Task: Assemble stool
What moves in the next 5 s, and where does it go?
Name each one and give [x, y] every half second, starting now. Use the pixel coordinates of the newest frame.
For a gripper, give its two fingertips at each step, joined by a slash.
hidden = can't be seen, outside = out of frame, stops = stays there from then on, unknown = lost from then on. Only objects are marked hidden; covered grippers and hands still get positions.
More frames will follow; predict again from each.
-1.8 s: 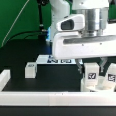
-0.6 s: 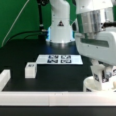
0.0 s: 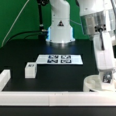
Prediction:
white round stool seat: [101, 86] [100, 84] [99, 84] [99, 85] [98, 86] [98, 86] [98, 86] [98, 86] [97, 86] [97, 86] [98, 87]
white tagged stool leg: [107, 79] [109, 78] [108, 78] [106, 78] [105, 78] [105, 78] [105, 78] [105, 78] [105, 78] [105, 78] [106, 79]
white tagged stool leg: [110, 70] [106, 69] [104, 69] [102, 69] [101, 69] [101, 69] [101, 69] [101, 69] [101, 69] [101, 69] [103, 69]
gripper: [106, 73]/[107, 78] outside/[114, 77] outside/[113, 79] outside [111, 54]/outside [106, 60]/outside [99, 67]/outside [96, 71]/[113, 65] [97, 79]/[109, 75] [98, 78]/[109, 77] [101, 77]/[112, 79]

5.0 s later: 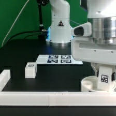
white round stool seat: [98, 87] [100, 86] [100, 86] [101, 87] [100, 85] [99, 84] [98, 86] stops
white tagged stool leg: [106, 79] [107, 78] [109, 78] [110, 78] [110, 77] [110, 77] stops
white tagged stool leg: [103, 69] [105, 69] [102, 69] [99, 69] [100, 68] [100, 68] [95, 69] stops
gripper: [101, 77]/[112, 79] [104, 76]/[112, 79] [113, 77]/[112, 80] outside/[113, 80] outside/[113, 80] outside/[113, 79] outside/[115, 68] outside/[115, 55] [108, 51]/[103, 49] [78, 42]/[85, 35] [63, 45]/[78, 39]

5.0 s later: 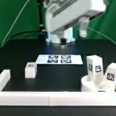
white tagged stool leg: [31, 70] [31, 70] [31, 70] [31, 70] [31, 70] [31, 70] [31, 70] [31, 70] [32, 67] [33, 63] [35, 58]
gripper: [63, 45]/[78, 39] [42, 46]/[61, 45] [30, 53]/[51, 54] [23, 58]/[44, 57] [21, 62]/[41, 60] [22, 60]/[41, 59] [17, 63]/[36, 62] [19, 69]/[37, 69] [23, 70]/[38, 70] [25, 70]/[35, 70] [28, 61]/[38, 60]

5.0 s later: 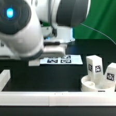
white tagged stool leg: [35, 58] [42, 54] [49, 50] [64, 49] [78, 53] [89, 58] [91, 62] [92, 65] [93, 68] [93, 71] [93, 73]
gripper: [28, 61]/[38, 60] [30, 52]/[41, 52] [46, 42]/[58, 42] [53, 43]/[65, 44] [72, 46]/[85, 46] [85, 51]/[98, 51] [86, 53]/[99, 53] [84, 58]/[97, 59] [88, 62]/[100, 63] [86, 62]/[99, 63] [86, 64]/[99, 65]

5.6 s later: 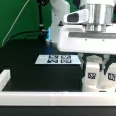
white tagged stool leg: [111, 76] [112, 76] [113, 76] [113, 76] [113, 76] [113, 76] [112, 76] [112, 74] [111, 72] [109, 70] [108, 70]
white tagged stool leg: [95, 69] [95, 69] [95, 69] [95, 69] [94, 69] [94, 69] [94, 69] [92, 71] [89, 73] [88, 75] [89, 75]
white tagged stool leg: [92, 75] [92, 76] [93, 77] [93, 77] [93, 77] [92, 76] [91, 76] [95, 77] [101, 79] [106, 78] [107, 78]
gripper: [86, 69]/[98, 70] [83, 69]/[102, 70] [81, 69]/[104, 70] [78, 66]/[102, 68] [77, 62]/[101, 63] [80, 64]/[105, 66] [80, 70]/[104, 73] [86, 70]/[97, 73] [95, 71]/[102, 76] [107, 71]/[106, 75] [109, 71]/[105, 75]

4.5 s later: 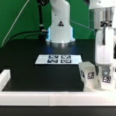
white tagged stool leg: [109, 70] [108, 70] [105, 69] [104, 69] [104, 69] stops
white tagged stool leg: [106, 78] [107, 78] [108, 77] stops
gripper: [107, 71]/[106, 75] [109, 71]/[105, 75] [114, 71]/[107, 73] [115, 69]/[107, 73] outside [105, 57]/outside [101, 62]/outside [107, 68]/outside [106, 68]/outside [103, 76]/outside [104, 75]/outside

